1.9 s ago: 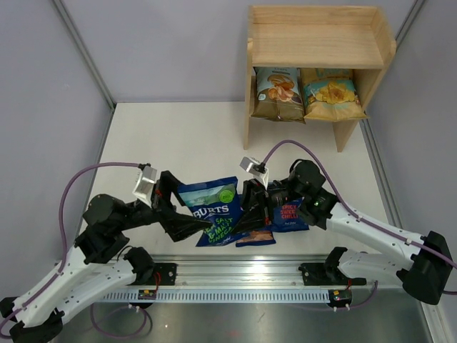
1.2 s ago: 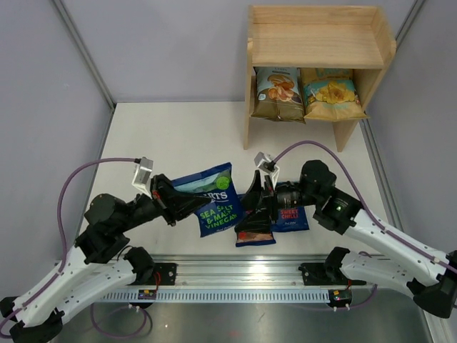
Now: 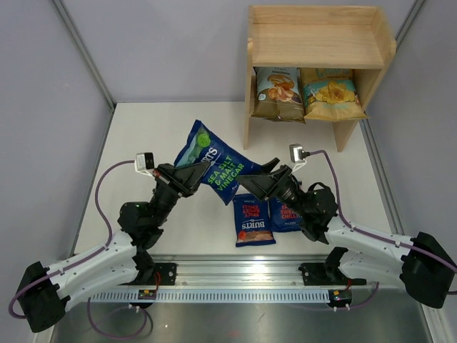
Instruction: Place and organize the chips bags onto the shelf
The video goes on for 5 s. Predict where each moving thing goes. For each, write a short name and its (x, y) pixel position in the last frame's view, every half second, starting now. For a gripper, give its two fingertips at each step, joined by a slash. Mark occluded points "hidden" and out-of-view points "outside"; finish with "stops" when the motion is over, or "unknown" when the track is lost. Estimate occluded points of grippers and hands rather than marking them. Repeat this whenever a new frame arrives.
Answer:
blue and green sea salt and vinegar chips bag: (218, 161) (220, 166) (219, 169) (235, 153) (287, 82) (319, 44) (350, 47) (355, 43) (355, 38) stops
robot's left gripper: (208, 161)/(207, 161) (209, 163)/(209, 163) (213, 165)/(210, 163) (182, 163)/(193, 157) (155, 174)/(179, 174) (141, 189)/(167, 195) (149, 194)/(174, 201) (147, 195)/(171, 202) stops
robot's right gripper: (237, 176)/(235, 169) (234, 177)/(234, 171) (233, 180)/(233, 178) (247, 163)/(248, 162) (292, 92)/(293, 93) (320, 51)/(321, 54) (354, 54)/(353, 59) (360, 48)/(359, 53) (360, 42)/(359, 47) (362, 39)/(361, 56) (364, 46)/(365, 60)

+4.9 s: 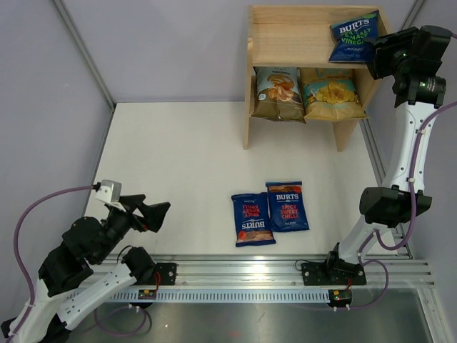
blue and red sweet chilli chips bag: (253, 219) (253, 219) (253, 219) (253, 219) (253, 219) (253, 219) (253, 219) (253, 219) (252, 219) (231, 199) (220, 173)
robot's left gripper: (145, 195)/(169, 202) (144, 196)/(167, 203) (142, 196)/(164, 203) (142, 197)/(164, 203) (149, 195)/(173, 201) (199, 206)/(219, 205) (220, 217)/(238, 215) (232, 212)/(248, 211) (241, 209)/(244, 208) (226, 193)/(226, 193) (209, 164)/(209, 164)
robot's right gripper: (365, 41)/(366, 58) (364, 55)/(364, 61) (364, 50)/(364, 55) (372, 42)/(372, 59) (379, 51)/(380, 77) (357, 97)/(356, 120) (294, 141)/(302, 151) (292, 173)/(298, 174) (292, 178)/(297, 178) (282, 187)/(286, 191) (261, 186)/(266, 184)

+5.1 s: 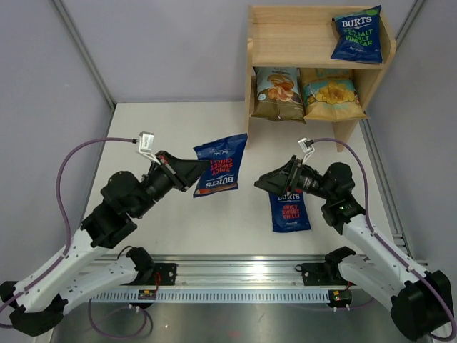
blue and red sweet chilli chips bag: (218, 166) (228, 169) (233, 174) (239, 181) (237, 192) (234, 191) (236, 191) (226, 170) (226, 149) (229, 145) (235, 146)
robot's left gripper: (209, 161)/(209, 161) (219, 167)/(219, 167) (220, 167)/(220, 167) (208, 162)/(220, 174) (224, 186)/(230, 208) (228, 188)/(233, 204) (232, 194)/(232, 195) (223, 175)/(223, 175) (228, 153)/(228, 153) (228, 151)/(228, 151) (231, 155)/(230, 154)
robot's right gripper: (255, 183)/(260, 178) (240, 192)/(241, 177) (238, 187)/(238, 177) (243, 192)/(243, 189) (245, 200)/(245, 197) (244, 199)/(244, 198) (249, 203)/(249, 199) (257, 198)/(262, 186) (245, 184)/(245, 177) (246, 164)/(246, 159) (246, 163)/(247, 162)

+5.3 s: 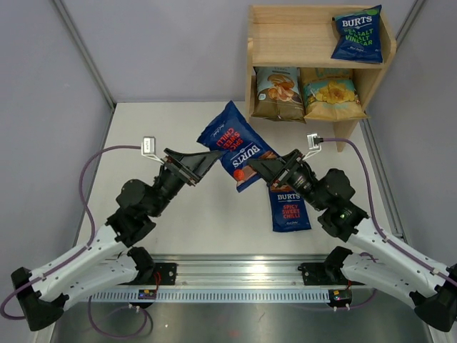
blue and red sweet chilli chips bag: (239, 146) (291, 70) (305, 35) (308, 28) (314, 33) (316, 37) (315, 40) (316, 44) (317, 39) (318, 34) (318, 35)
robot's left gripper: (215, 155)/(218, 150) (172, 166)/(192, 165) (144, 188)/(168, 195) (145, 196)/(169, 205) (145, 196)/(169, 205) (148, 196)/(172, 206) (151, 196)/(175, 207) (152, 197)/(175, 208) (151, 197)/(174, 208) (152, 197)/(175, 209) (155, 196)/(178, 207)
robot's right gripper: (249, 159)/(251, 159) (302, 85)/(303, 89) (312, 38)/(313, 45) (309, 35)/(310, 42) (311, 32)/(321, 52) (313, 38)/(327, 56) (320, 46)/(330, 60) (320, 60)/(322, 65) (322, 51)/(323, 56) (325, 45)/(327, 59) (324, 47)/(329, 65)

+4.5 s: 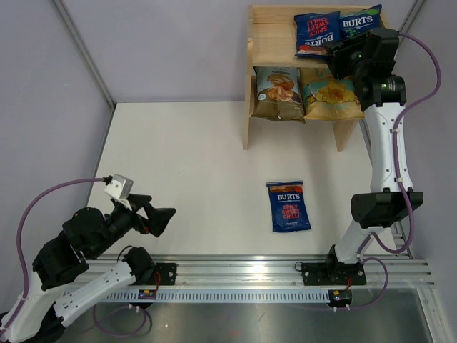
blue and red sweet chilli chips bag: (288, 207) (288, 207) (288, 207) (288, 207) (288, 207) (288, 207) (291, 207) (285, 208) (251, 184) (220, 162) (210, 158)
robot's left gripper: (152, 197)/(175, 209) (155, 196)/(178, 207) (172, 192)/(193, 202) (212, 195)/(231, 198) (237, 202)/(256, 200) (265, 200)/(282, 197) (273, 201)/(283, 200) (276, 201)/(276, 201) (236, 185)/(237, 185) (203, 166)/(203, 165) (195, 166)/(195, 165)
robot's right gripper: (325, 45)/(327, 59) (324, 47)/(329, 65) (321, 66)/(330, 88) (326, 90)/(344, 106) (312, 158)/(329, 163) (310, 174)/(327, 176) (310, 176)/(327, 177) (308, 178)/(325, 179) (290, 181)/(297, 188) (254, 194)/(259, 196) (223, 182)/(232, 180)

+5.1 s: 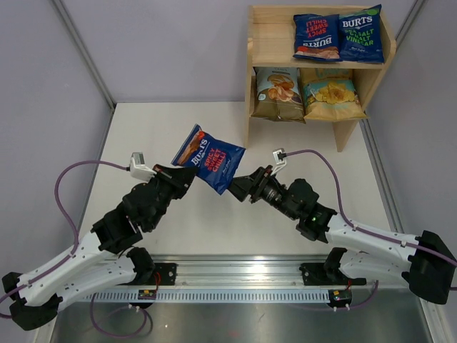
blue and red sweet chilli chips bag: (208, 159) (207, 159) (216, 160) (224, 163) (251, 151) (285, 74) (296, 35) (296, 14) (288, 14) (281, 19) (275, 24)
robot's left gripper: (195, 167)/(195, 167) (192, 167)/(193, 167) (202, 166)/(202, 166) (207, 167)/(207, 166) (178, 176)/(192, 165) (169, 180)/(192, 175) (156, 181)/(183, 184) (144, 189)/(170, 195) stops
robot's right gripper: (223, 181)/(232, 179) (236, 181)/(243, 178) (231, 176)/(238, 175) (233, 172)/(233, 172) (249, 154)/(249, 154) (283, 72)/(283, 72) (299, 20)/(299, 20) (291, 5)/(291, 5) (279, 10)/(279, 10) (272, 17)/(272, 17) (271, 21)/(271, 21)

